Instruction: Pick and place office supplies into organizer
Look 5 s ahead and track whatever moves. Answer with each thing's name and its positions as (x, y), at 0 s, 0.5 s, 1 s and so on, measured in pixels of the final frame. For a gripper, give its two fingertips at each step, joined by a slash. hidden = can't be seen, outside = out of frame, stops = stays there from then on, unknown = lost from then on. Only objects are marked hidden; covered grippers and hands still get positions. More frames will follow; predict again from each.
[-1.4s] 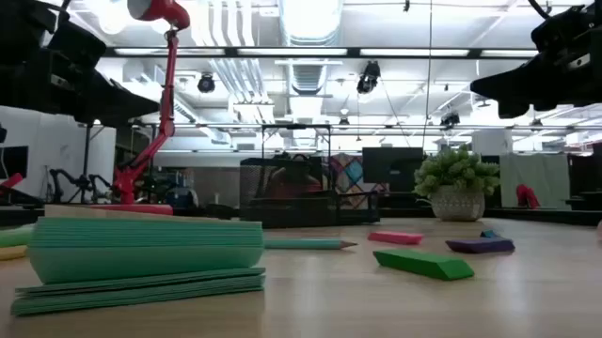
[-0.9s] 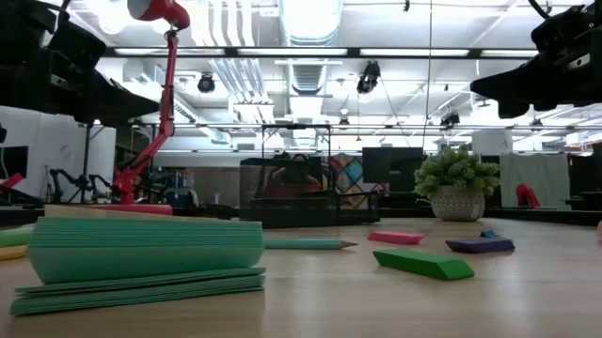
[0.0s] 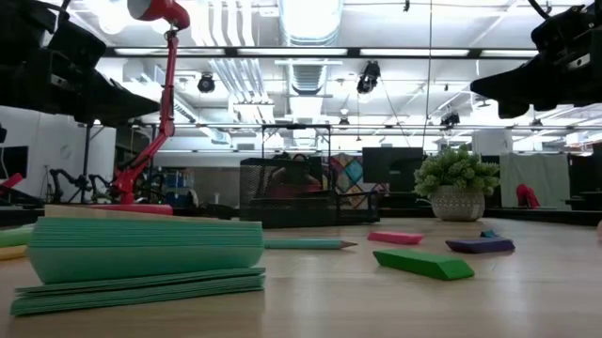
robot's left gripper: (153, 111)/(153, 111) (153, 111)/(153, 111) (153, 111)/(153, 111) (153, 111)/(153, 111) (153, 111)/(153, 111) (153, 111)/(153, 111) (153, 110)/(153, 110) (155, 99)/(155, 99) (159, 59)/(153, 51) (161, 53)/(152, 40) (163, 51)/(153, 38)
robot's right gripper: (471, 88)/(471, 88) (471, 88)/(471, 88) (471, 88)/(471, 88) (471, 88)/(471, 88) (471, 88)/(471, 88) (471, 88)/(471, 88) (470, 72)/(470, 72) (470, 69)/(467, 72) (459, 29)/(447, 51) (428, 46)/(428, 69) (463, 67)/(479, 86)

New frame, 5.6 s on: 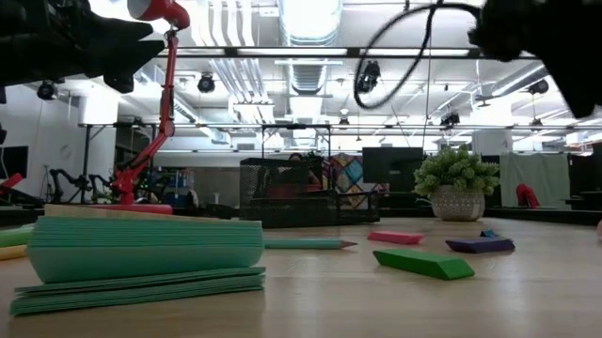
pink sticky note pad: (600, 231) (600, 231) (600, 231) hidden hidden hidden hidden (600, 201) (569, 184) (486, 164) (402, 150)
robot's right gripper: (595, 119)/outside outside outside outside outside outside outside outside (586, 159)/(586, 159) (485, 139)/(485, 139) (390, 123)/(390, 123)

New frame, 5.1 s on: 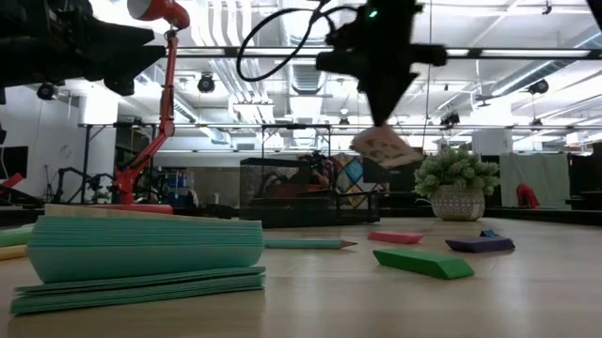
robot's left gripper: (163, 53)/(153, 41) (163, 53)/(153, 42) (163, 53)/(153, 42) (163, 55)/(153, 45) (163, 55)/(153, 45) (160, 31)/(150, 19) (154, 11)/outside stops
robot's right gripper: (377, 125)/(377, 125) (336, 134)/(336, 134) (334, 155)/(334, 155) (336, 149)/(336, 149) (322, 126)/(330, 127) (360, 96)/(363, 97) (428, 138)/(441, 138) (461, 208)/(482, 204) (467, 232)/(490, 228) (473, 237)/(495, 232) (479, 242)/(496, 238)

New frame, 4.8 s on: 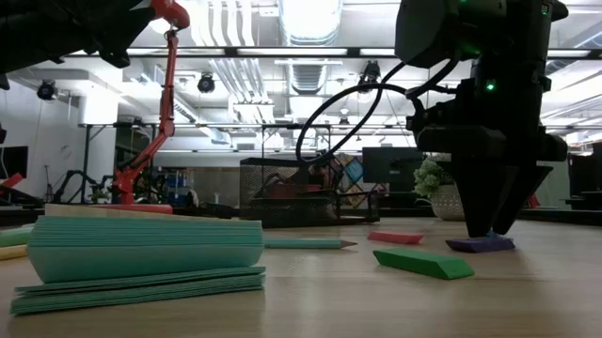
blue binder clip: (489, 235) (491, 235) (490, 235) (455, 217) (364, 181) (301, 173) (298, 192) (298, 193) hidden hidden hidden
robot's right gripper: (477, 241)/(498, 236) (482, 241)/(491, 239) (485, 241)/(489, 240) (454, 224)/(458, 223) (340, 168)/(344, 169) (295, 170)/(298, 171) (293, 190)/(297, 190) (293, 190)/(297, 190) (290, 189)/(301, 189) (338, 133)/(347, 140) (508, 127)/(525, 128)

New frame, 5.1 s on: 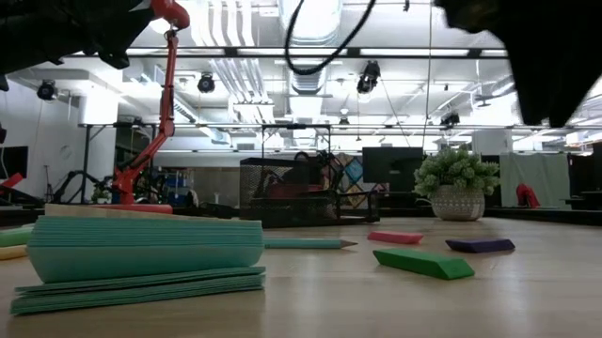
dark binder clip: hidden hidden hidden hidden hidden hidden hidden hidden (530, 221) (445, 207) (360, 192)
robot's left gripper: (154, 16)/(144, 2) (149, 4)/outside stops
robot's right gripper: (533, 123)/(554, 125) outside outside outside outside outside outside outside (516, 222)/(525, 222) (372, 181)/(378, 182) (292, 163)/(297, 164)

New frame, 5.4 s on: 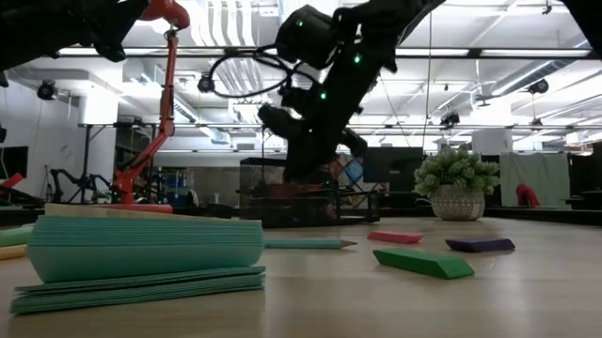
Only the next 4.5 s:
robot's right gripper: (286, 179)/(290, 180) (287, 185)/(291, 185) (284, 185)/(294, 185) (263, 150)/(274, 155) (351, 161)/(375, 167) (378, 222)/(407, 216) (386, 248)/(411, 239) (393, 250)/(405, 245) (399, 248)/(403, 245) (390, 238)/(394, 236)

